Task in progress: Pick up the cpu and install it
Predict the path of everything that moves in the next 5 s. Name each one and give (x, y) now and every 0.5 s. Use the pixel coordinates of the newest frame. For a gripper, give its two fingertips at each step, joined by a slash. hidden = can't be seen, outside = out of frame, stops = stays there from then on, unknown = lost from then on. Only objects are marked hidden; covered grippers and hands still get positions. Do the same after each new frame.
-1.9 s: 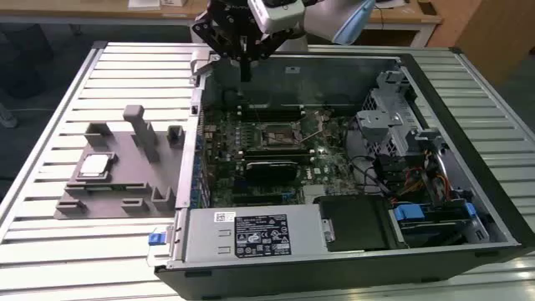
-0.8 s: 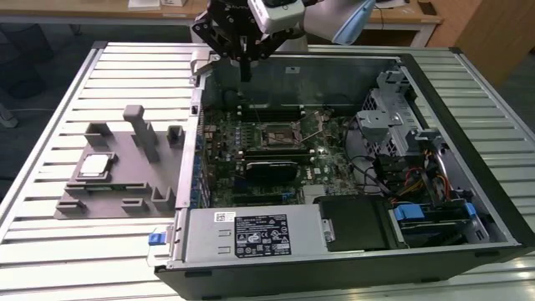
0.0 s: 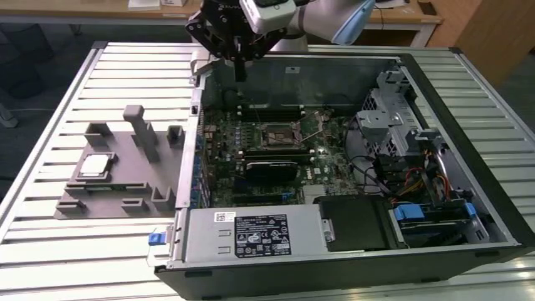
gripper: (241, 84)/(241, 84) (237, 85)/(236, 84) (231, 85)/(231, 85) (226, 85)/(225, 85) (219, 85)/(219, 85) (213, 85)/(212, 85) (206, 85)/(206, 85) (200, 85)/(200, 85) (195, 85)/(195, 85) (190, 85)/(189, 85) (185, 85)/(185, 85)

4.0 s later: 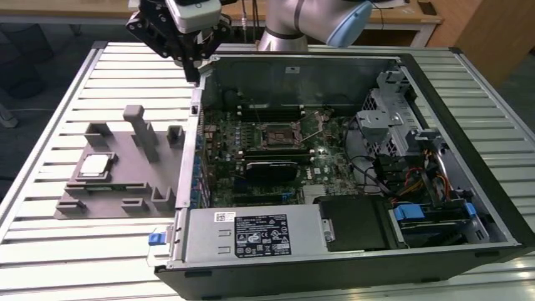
gripper: (195, 85)/(195, 85) (190, 85)/(189, 85) (185, 85)/(185, 85) (180, 86)/(179, 86) (174, 86)/(174, 86) (169, 87)/(169, 87) (164, 87)/(164, 87) (159, 88)/(159, 88) (154, 88)/(154, 88) (149, 90)/(148, 90) (145, 92)/(144, 92)

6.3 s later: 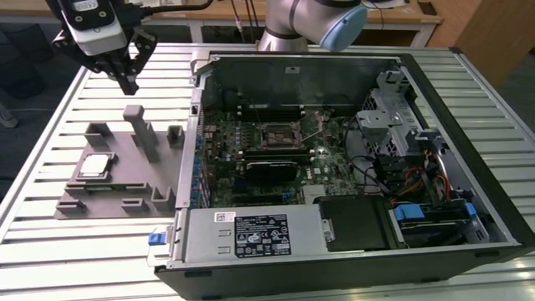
gripper: (136, 97)/(135, 97) (132, 99)/(131, 99) (127, 101)/(127, 101) (124, 103)/(123, 103) (119, 106)/(119, 106) (115, 108)/(115, 108) (112, 110)/(111, 110) (108, 112)/(108, 112) (105, 115)/(105, 115) (102, 117)/(102, 117) (100, 120)/(100, 120)

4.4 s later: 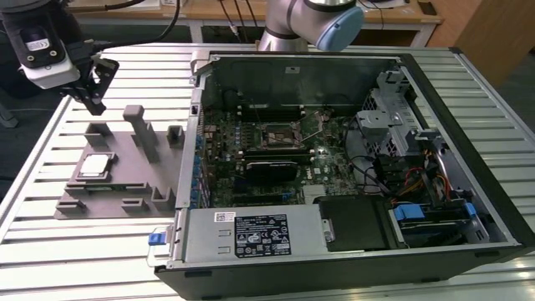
gripper: (103, 117)/(103, 117) (101, 119)/(100, 119) (99, 122)/(98, 122) (98, 123)/(97, 123) (98, 123)/(97, 123) (98, 123)/(97, 123) (97, 125)/(97, 125) (97, 127)/(97, 127) (96, 129)/(96, 129) stops

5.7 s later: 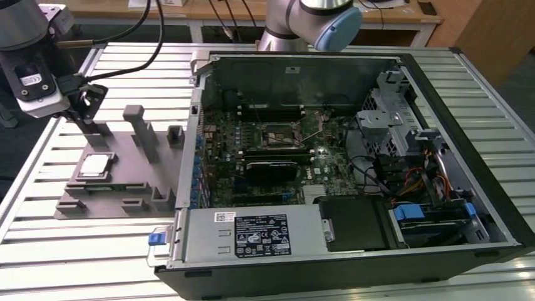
gripper: (94, 135)/(94, 135) (94, 136)/(93, 136) (93, 137)/(93, 137) (93, 139)/(92, 139) (93, 141)/(93, 141) (94, 143)/(93, 143) (94, 145)/(94, 145) (95, 147)/(94, 147) (95, 149)/(95, 149) stops

